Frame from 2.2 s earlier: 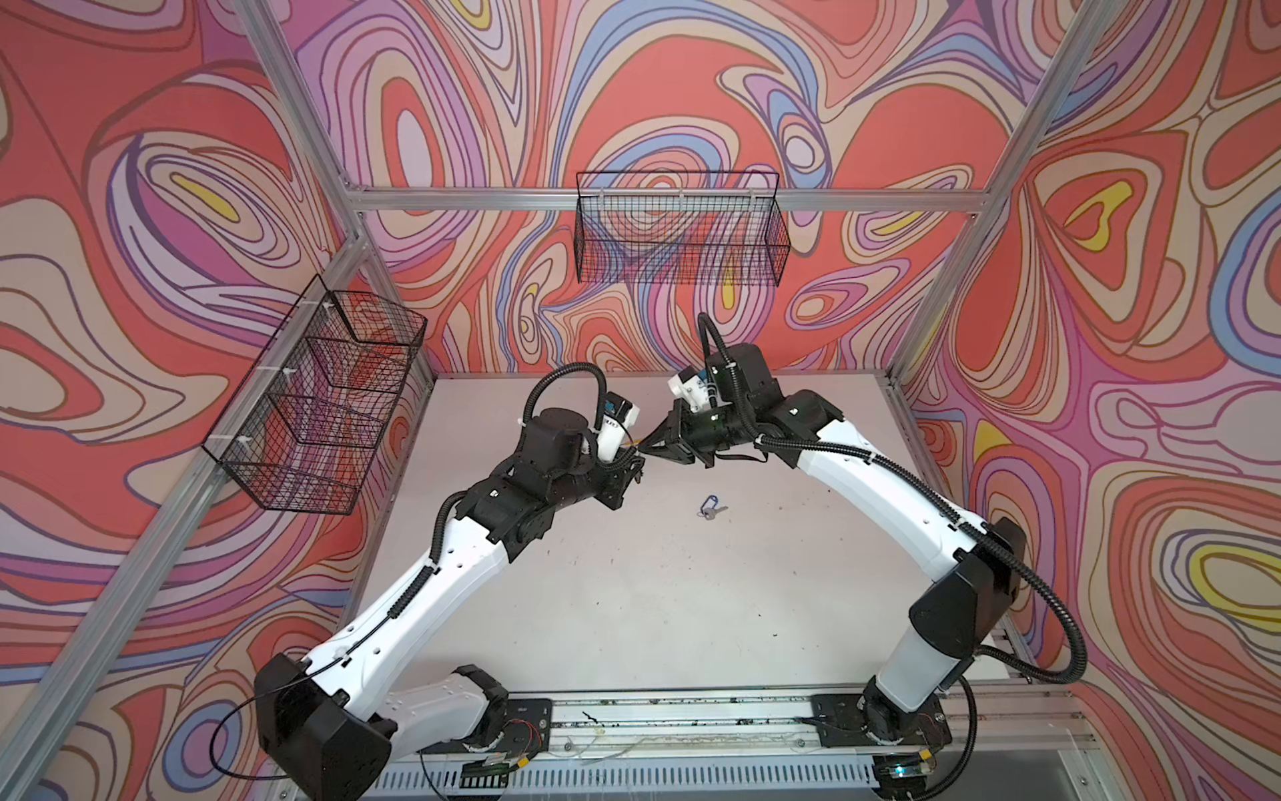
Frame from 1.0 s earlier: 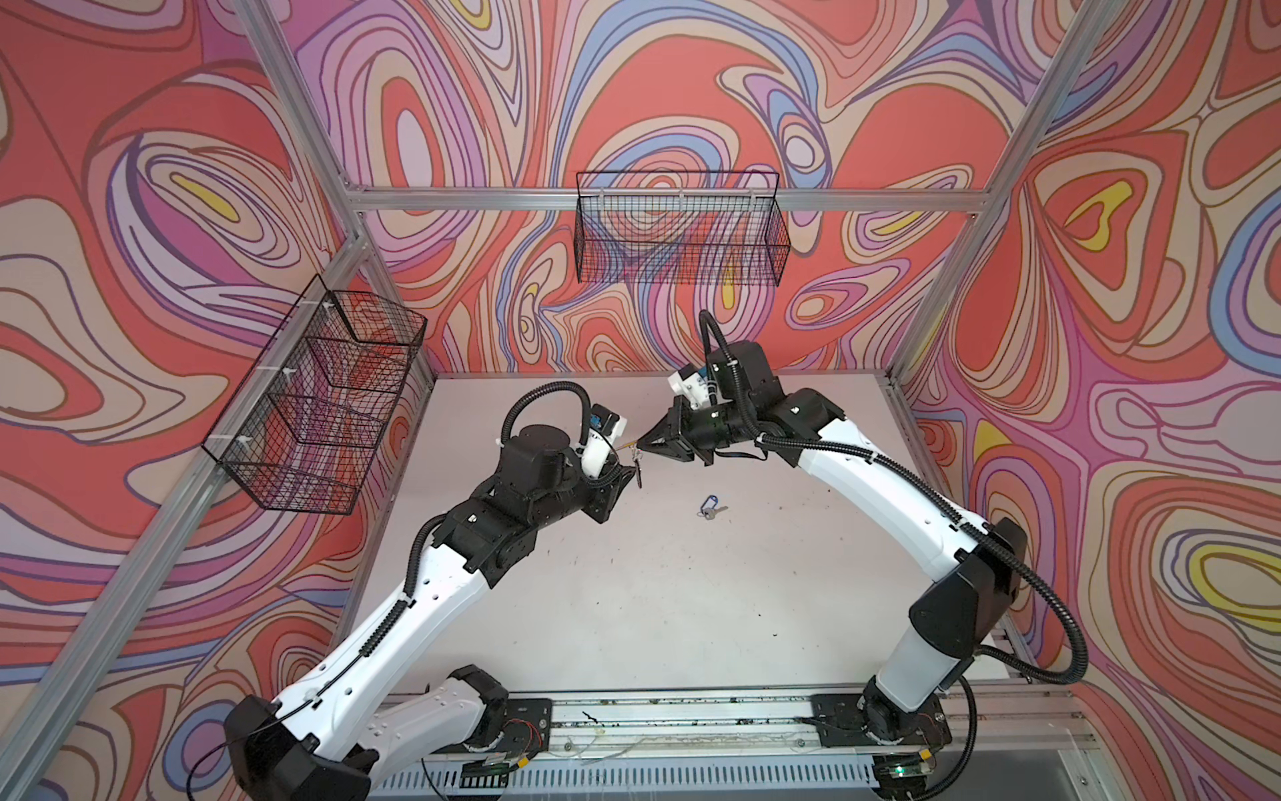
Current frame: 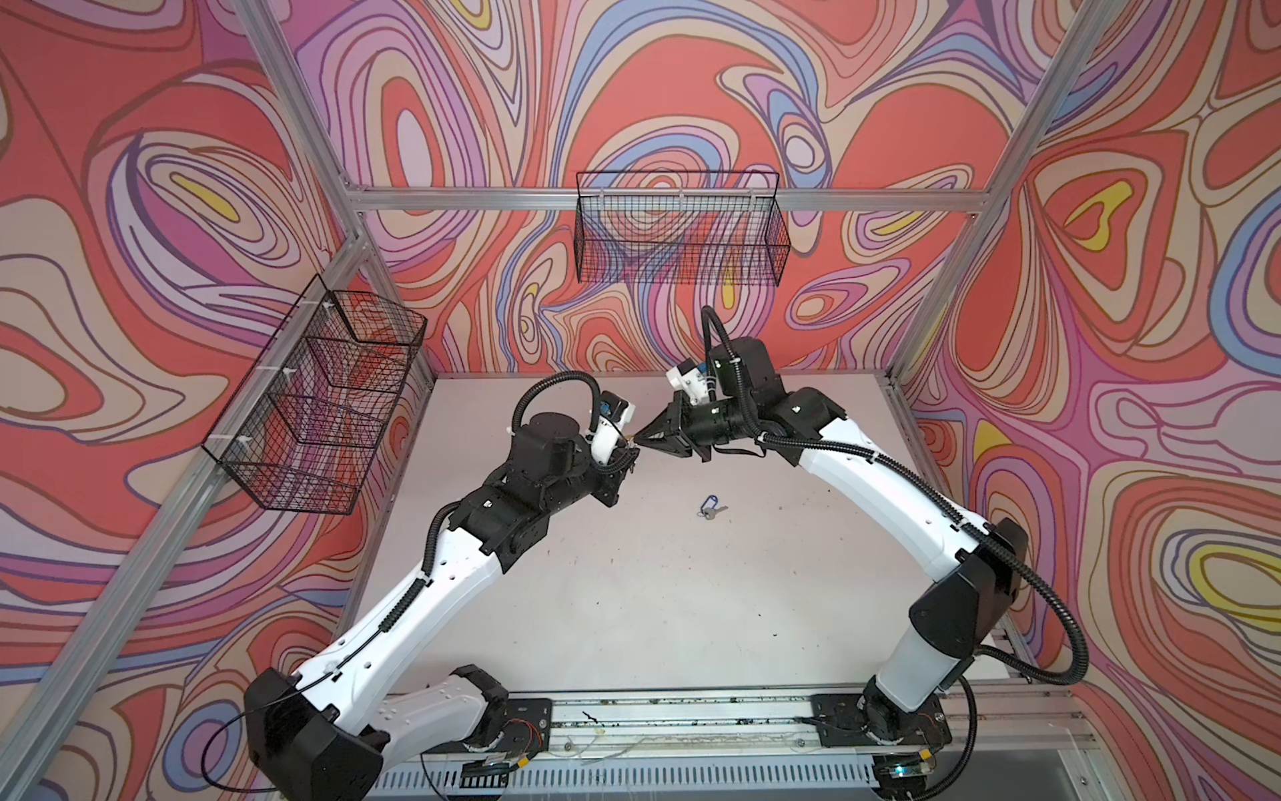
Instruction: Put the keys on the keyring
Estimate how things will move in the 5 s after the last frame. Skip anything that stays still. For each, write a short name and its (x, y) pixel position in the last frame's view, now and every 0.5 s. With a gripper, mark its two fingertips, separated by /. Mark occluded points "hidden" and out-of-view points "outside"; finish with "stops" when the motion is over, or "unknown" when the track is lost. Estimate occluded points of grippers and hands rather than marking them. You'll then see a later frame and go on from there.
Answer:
large metal keyring with yellow sleeve: (628, 451) (631, 450) (635, 449) (641, 451) (655, 478) (645, 504) (641, 517) (643, 521) (640, 513) (637, 501) (635, 497)
key with black tag: (634, 463) (634, 463) (634, 463) (634, 465) (639, 488) (634, 507) (632, 513) (634, 513) (632, 504) (628, 491) (626, 489)
robot's left gripper: (627, 444)/(638, 451) (631, 442)/(639, 448) (634, 445)/(636, 446) (632, 444)/(632, 444) (643, 470)/(644, 470) (633, 489)/(633, 490) (635, 495)/(635, 495) (635, 494)/(636, 494) (636, 493)/(636, 493) (629, 472)/(644, 477) (623, 463)/(640, 468)
robot's right gripper: (635, 439)/(635, 439) (634, 439)/(634, 439) (633, 439)/(633, 439) (629, 438)/(637, 447) (664, 389)/(675, 389) (636, 487)/(657, 468) (645, 502)/(654, 493) (642, 505)/(648, 498) (646, 502)/(646, 502) (642, 484)/(642, 484) (641, 481)/(641, 481)

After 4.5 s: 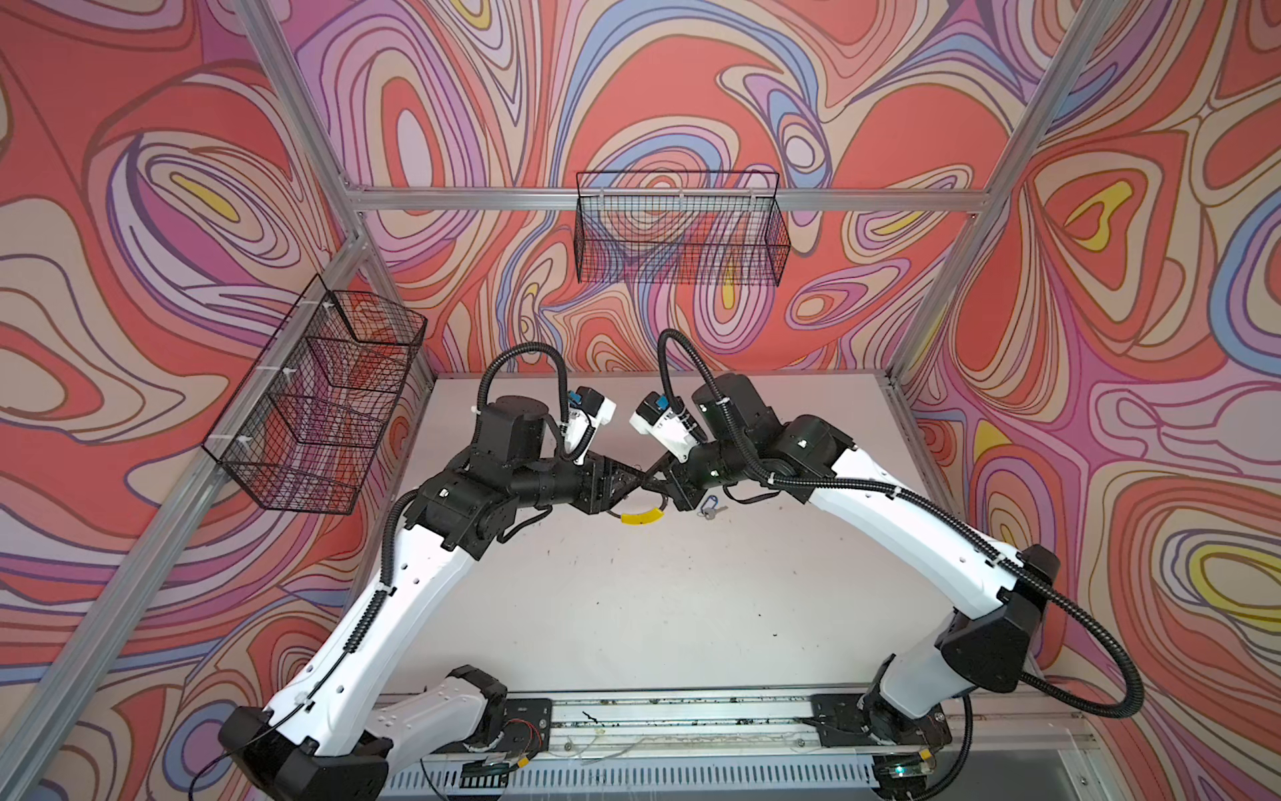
robot's left gripper: (629, 472)/(644, 477) (623, 463)/(640, 468) (607, 465)/(626, 471) (615, 451)/(631, 454) (623, 455)/(637, 457) (628, 458)/(639, 458) (635, 457)/(640, 457) (634, 453)/(641, 452) (635, 450)/(635, 450) stops

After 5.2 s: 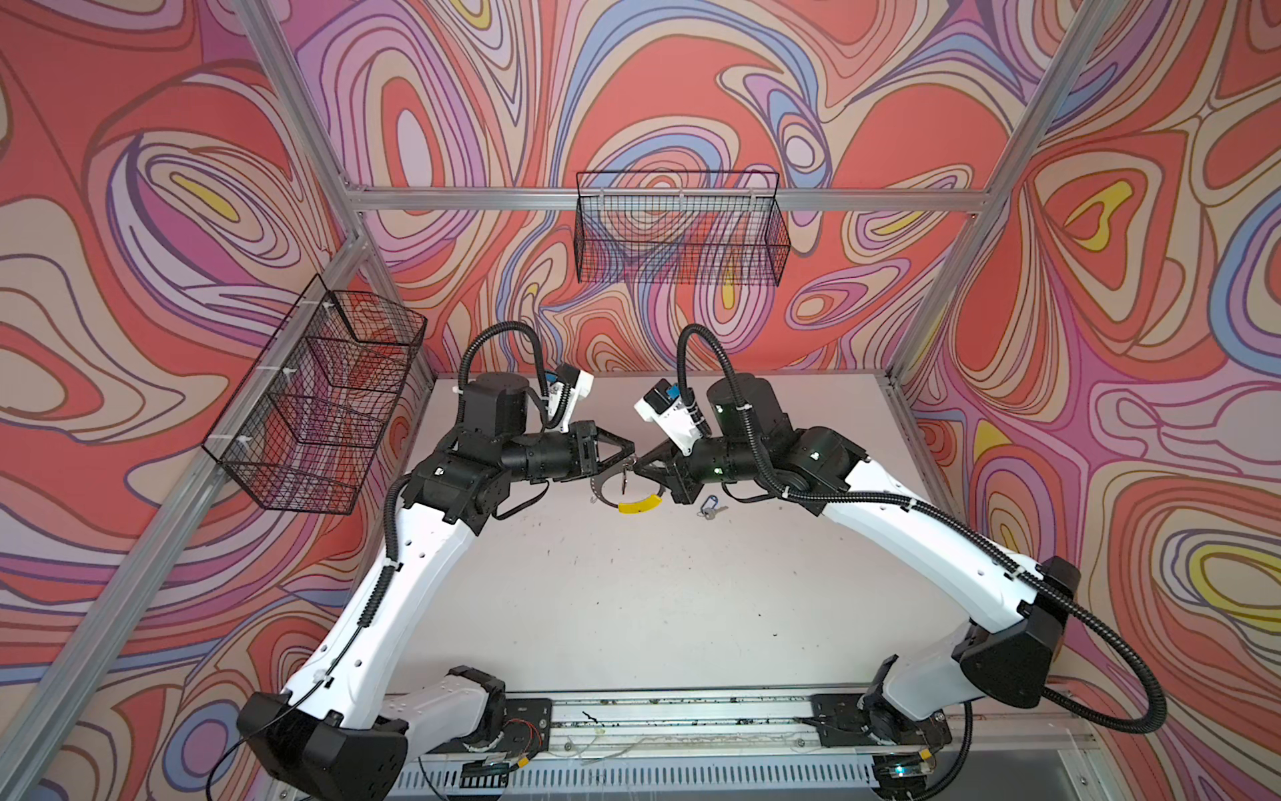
large metal keyring with yellow sleeve: (628, 485) (628, 485) (622, 485) (631, 471) (627, 465) (622, 459) stops
key with black tag: (624, 481) (628, 481) (622, 481) (628, 470) (630, 462) (627, 455) (628, 455) (633, 451) stops
robot's left gripper: (632, 448)/(634, 448) (633, 452)/(634, 451) (629, 448)/(629, 448) (631, 430)/(631, 430) (631, 427)/(631, 427) (630, 421)/(630, 421) (631, 421)/(631, 421) (631, 421)/(631, 421) (632, 421)/(632, 421) (621, 430)/(639, 424) (620, 429)/(634, 423)
robot's right gripper: (635, 468)/(635, 468) (635, 468)/(635, 468) (628, 474)/(641, 459) (629, 465)/(649, 438) (616, 449)/(636, 425) (623, 438)/(631, 429) (624, 439)/(637, 426) (638, 437)/(644, 431) stops

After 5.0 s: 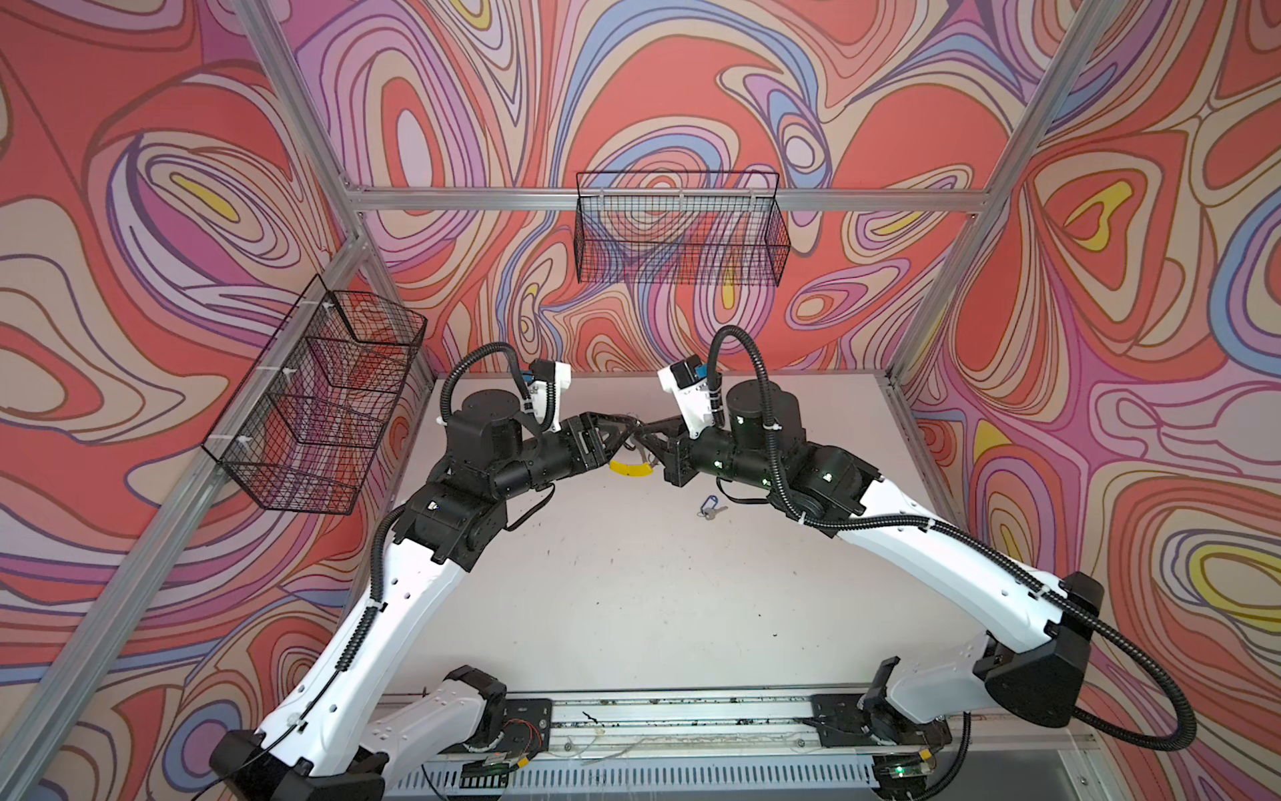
large metal keyring with yellow sleeve: (631, 453) (629, 449) (630, 445) (621, 473) (615, 490) (616, 477) (617, 471) (617, 470) (616, 474) (615, 497) (620, 503)
key with black tag: (633, 445) (631, 441) (629, 435) (622, 465) (617, 484) (617, 471) (617, 465) (617, 464) (617, 468) (621, 490) (623, 495)
robot's left gripper: (620, 429)/(634, 423) (631, 416)/(637, 413) (633, 416)/(633, 416) (620, 462)/(620, 462) (594, 459)/(608, 460) (601, 460)/(613, 451) (607, 444)/(614, 437) (616, 438)/(619, 435) (618, 438)/(618, 438) (617, 471)/(617, 471) (610, 476)/(626, 483)
robot's right gripper: (636, 432)/(636, 432) (634, 432)/(634, 432) (637, 431)/(637, 431) (627, 469)/(627, 469) (622, 473)/(622, 473) (624, 462)/(624, 462) (623, 454)/(623, 454) (622, 451)/(622, 451) (622, 454)/(622, 454) (627, 483)/(627, 483) (628, 477)/(628, 477)

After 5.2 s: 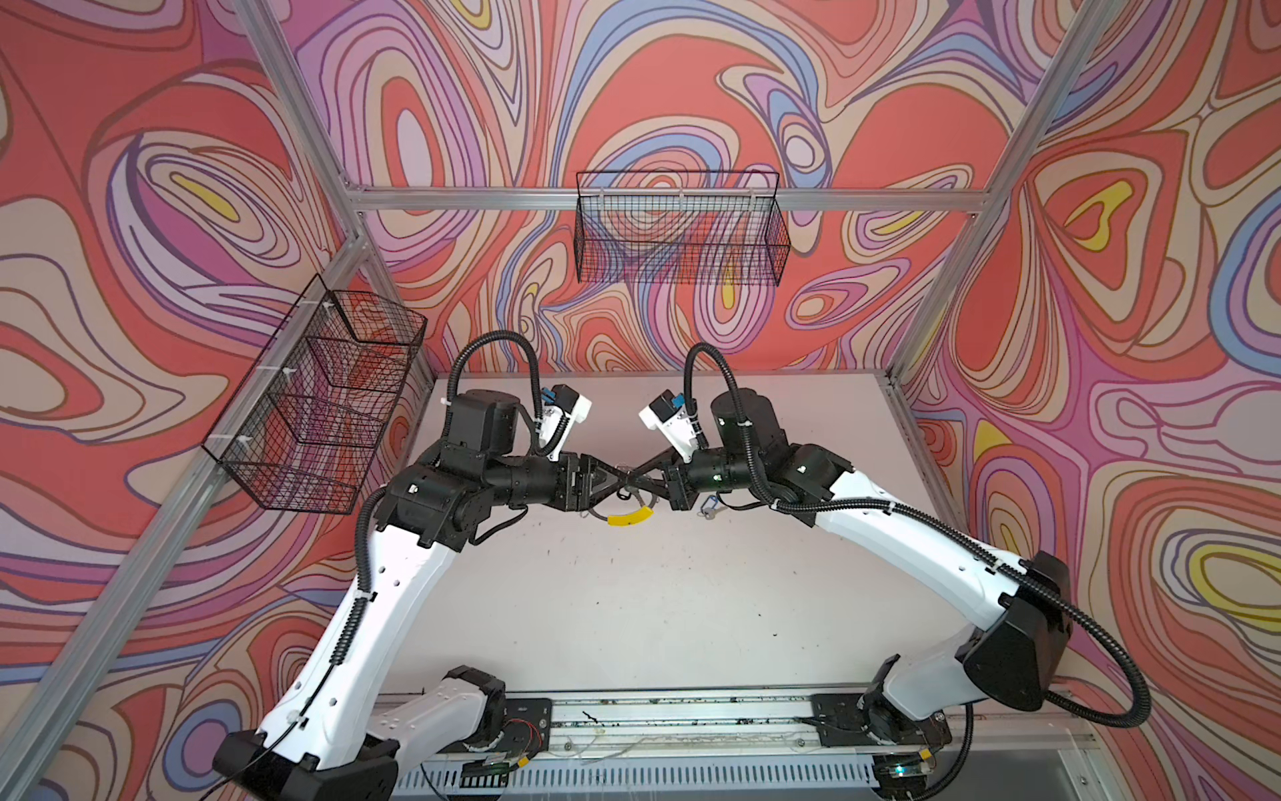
robot's left gripper: (607, 475)/(626, 479) (611, 466)/(624, 458) (618, 450)/(625, 444) (624, 445)/(624, 445) (618, 453)/(618, 453) (625, 461)/(625, 461) (621, 469)/(621, 469) (626, 461)/(626, 461) (635, 467)/(635, 467) (632, 463)/(632, 463) (629, 457)/(629, 457)
robot's right gripper: (629, 479)/(629, 479) (629, 467)/(629, 467) (628, 461)/(628, 461) (629, 462)/(629, 462) (624, 468)/(624, 468) (634, 473)/(634, 473) (641, 467)/(642, 458) (646, 474)/(650, 459) (649, 490)/(659, 472) (649, 479)/(663, 453) (632, 487)/(650, 462)

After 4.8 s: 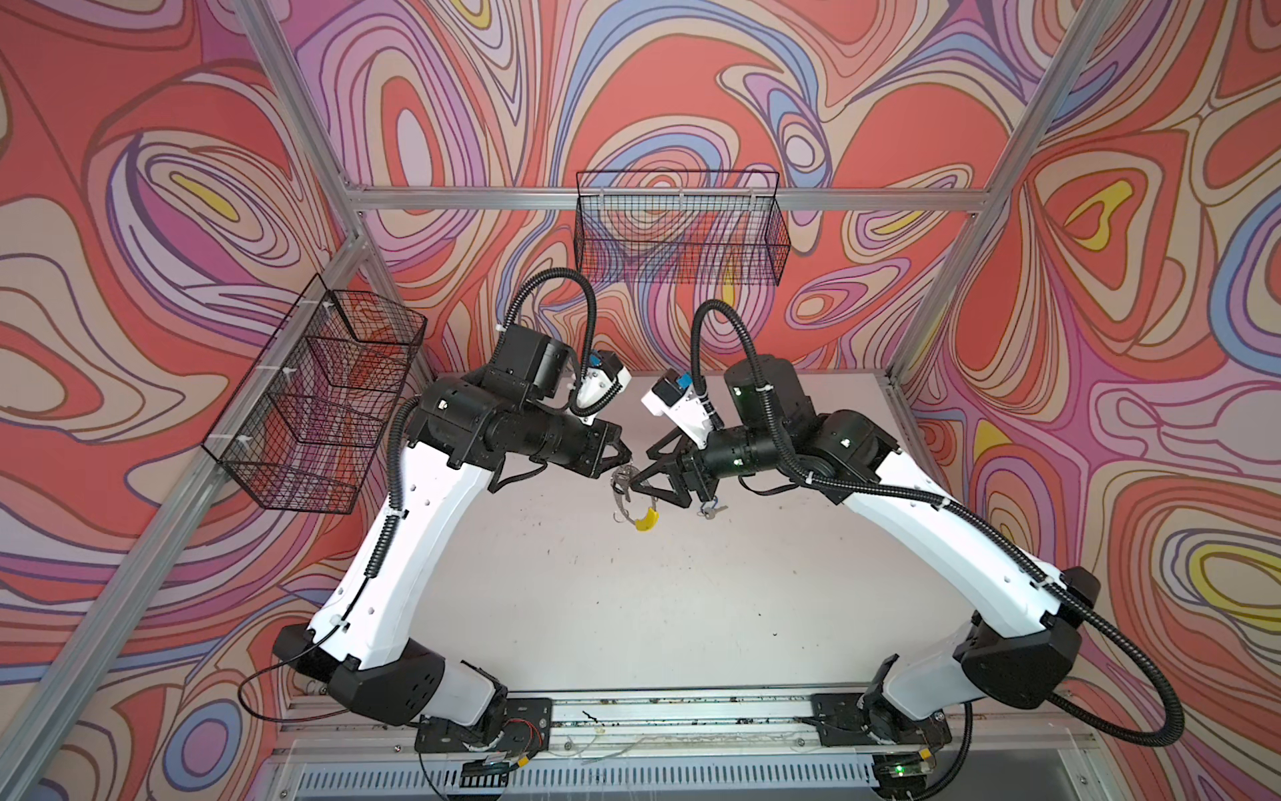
large metal keyring with yellow sleeve: (634, 499) (618, 483) (626, 483) (647, 495) (644, 491) (624, 476) (627, 472) (642, 437) (632, 443) (641, 454) (654, 463)
key with black tag: (622, 487) (621, 485) (628, 482) (629, 487) (629, 483) (623, 482) (631, 469) (655, 433) (648, 439) (659, 453) (691, 476)
robot's left gripper: (629, 457)/(629, 457) (630, 457)/(630, 457) (633, 459)/(633, 459) (633, 461)/(633, 461) (633, 461)/(633, 461) (632, 458)/(632, 458) (596, 449)/(623, 458) (594, 482)/(615, 509) (629, 449)/(642, 474) (633, 465)/(633, 468) (634, 481)/(635, 483)
robot's right gripper: (632, 485)/(649, 457) (639, 479)/(639, 479) (642, 479)/(643, 478) (640, 492)/(657, 467) (633, 480)/(648, 460) (634, 471)/(636, 468) (636, 457)/(636, 457) (661, 429)/(661, 429) (657, 430)/(657, 430) (657, 444)/(659, 451) (696, 416)/(698, 431)

